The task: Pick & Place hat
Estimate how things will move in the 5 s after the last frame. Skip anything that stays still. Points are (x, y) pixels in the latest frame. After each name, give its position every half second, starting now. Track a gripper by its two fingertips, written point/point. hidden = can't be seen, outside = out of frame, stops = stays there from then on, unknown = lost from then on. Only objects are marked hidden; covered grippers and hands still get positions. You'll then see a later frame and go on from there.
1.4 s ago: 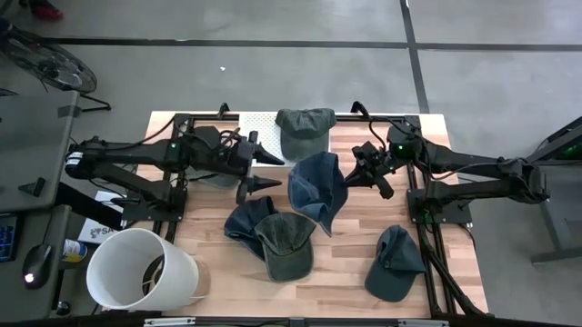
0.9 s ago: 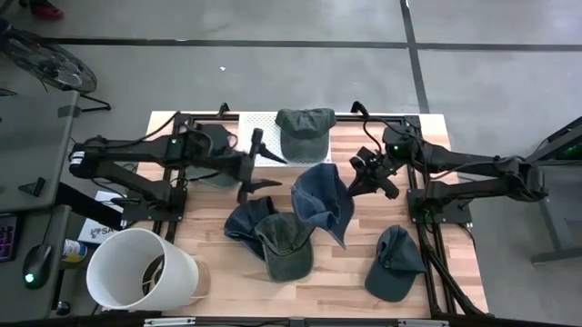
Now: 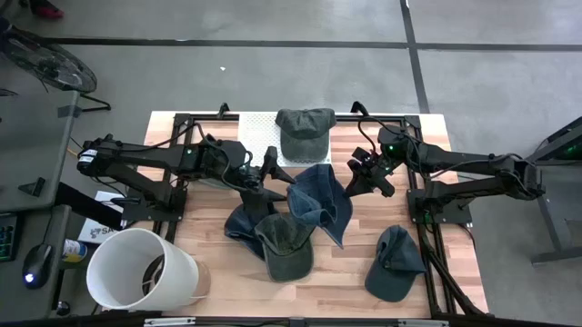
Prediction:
blue denim cap: (321, 201) (320, 200) (320, 199) (296, 200) (288, 173) (280, 156) (266, 151) (262, 140) stops
robot's left gripper: (296, 183)/(288, 198) (294, 185)/(290, 193) (293, 186)/(291, 189) (293, 185)/(292, 188) (285, 156)/(286, 159) (259, 133)/(260, 136) (254, 121)/(255, 123) (246, 117)/(247, 119) (239, 114)/(241, 116) (246, 119)/(247, 122) (246, 112)/(247, 115)
robot's right gripper: (343, 195)/(343, 195) (342, 194)/(342, 194) (342, 193)/(342, 193) (341, 191)/(339, 190) (343, 174)/(340, 170) (344, 155)/(342, 151) (346, 152)/(344, 147) (352, 152)/(350, 146) stops

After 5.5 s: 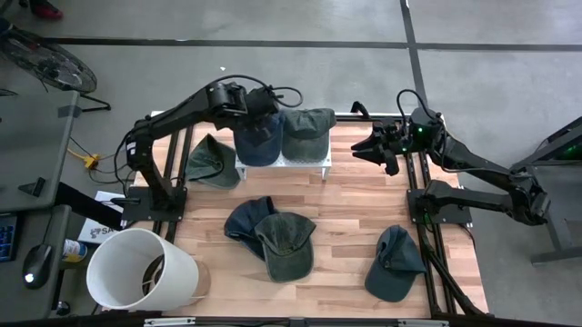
robot's left gripper: (251, 112)/(253, 114) (258, 110)/(260, 112) (262, 104)/(263, 106) (261, 102)/(267, 111) (262, 97)/(269, 107) (255, 89)/(263, 99) (268, 139)/(273, 149) (269, 180)/(279, 186) (267, 220)/(279, 224) (255, 236)/(267, 237) (261, 241)/(272, 241)

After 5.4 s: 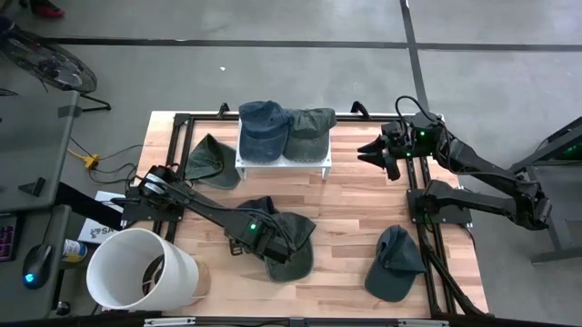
faded green cap: (286, 245) (286, 245) (288, 245) (289, 245) (300, 246) (317, 247) (331, 251) (342, 253) (342, 245) stops
robot's left gripper: (261, 241)/(272, 239) (259, 246)/(270, 242) (265, 244)/(276, 240) (270, 241)/(271, 241) (286, 234)/(286, 234) (299, 234)/(300, 234) (319, 229)/(319, 230) (327, 225)/(327, 225) (327, 221)/(328, 221) stops
robot's right gripper: (357, 156)/(357, 151) (357, 158)/(357, 151) (357, 158)/(357, 152) (357, 159)/(357, 153) (366, 168)/(364, 160) (383, 185)/(377, 176) (399, 184)/(395, 173) (407, 195)/(402, 184) (397, 201)/(392, 191) (386, 216)/(381, 208) (378, 229)/(374, 221)

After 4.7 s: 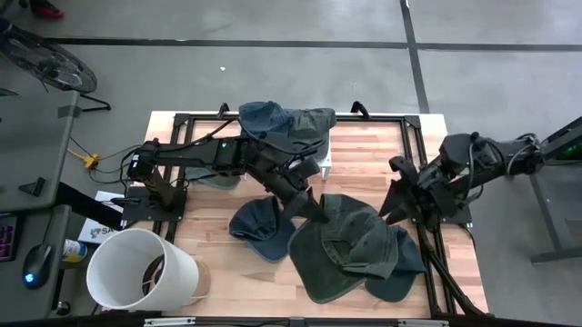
faded green cap: (341, 246) (342, 244) (355, 238) (368, 232) (354, 208) (333, 180) (312, 152) (306, 137) (308, 131) stops
robot's left gripper: (328, 220)/(328, 220) (328, 219)/(328, 219) (329, 216)/(329, 216) (328, 198)/(331, 203) (312, 160)/(318, 166) (283, 129)/(290, 139) (260, 116)/(268, 127) (255, 115)/(263, 126) stops
robot's right gripper: (384, 224)/(380, 216) (376, 232)/(373, 225) (374, 223)/(373, 223) (373, 224)/(373, 224) (363, 202)/(363, 201) (340, 162)/(340, 162) (326, 129)/(326, 129) (319, 117)/(319, 117) (323, 107)/(323, 107) stops

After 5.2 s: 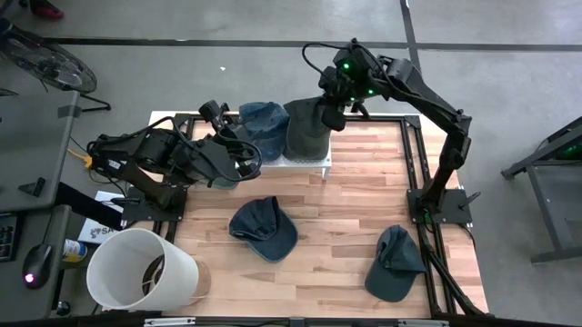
robot's right gripper: (318, 102)/(318, 102) (314, 98)/(314, 98) (308, 104)/(308, 104) (307, 101)/(307, 101) (307, 100)/(307, 100) (303, 106)/(303, 106) (302, 110)/(302, 109) (303, 103)/(309, 96) (298, 104)/(304, 95) (298, 105)/(304, 96) (317, 109)/(321, 97)

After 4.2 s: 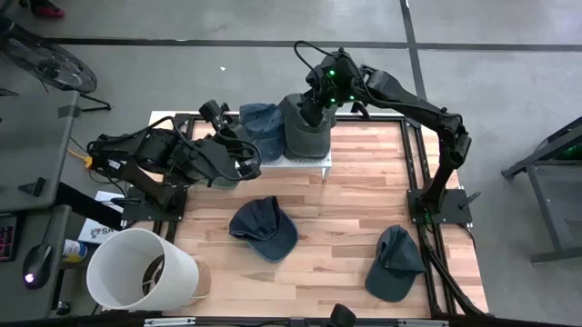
dark teal cap: (394, 264) (394, 264) (394, 264) (394, 264) (394, 264) (394, 264) (393, 265) (393, 265) (392, 265) (365, 251) (342, 247)
robot's left gripper: (255, 116)/(262, 128) (255, 116)/(262, 128) (253, 117)/(260, 127) (232, 100)/(241, 105) (229, 118)/(238, 122) (237, 135)/(245, 141) (238, 142)/(244, 150) (239, 143)/(245, 151) (239, 144)/(245, 152) (252, 145)/(258, 153) (285, 164)/(285, 174)
robot's right gripper: (298, 104)/(304, 96) (302, 102)/(308, 93) (332, 116)/(336, 104) (364, 128)/(367, 115) (379, 159)/(379, 146) (390, 211)/(386, 201) (386, 235)/(380, 224) (390, 245)/(383, 235) (380, 245)/(377, 240) (364, 238)/(364, 237) (347, 238)/(347, 237)

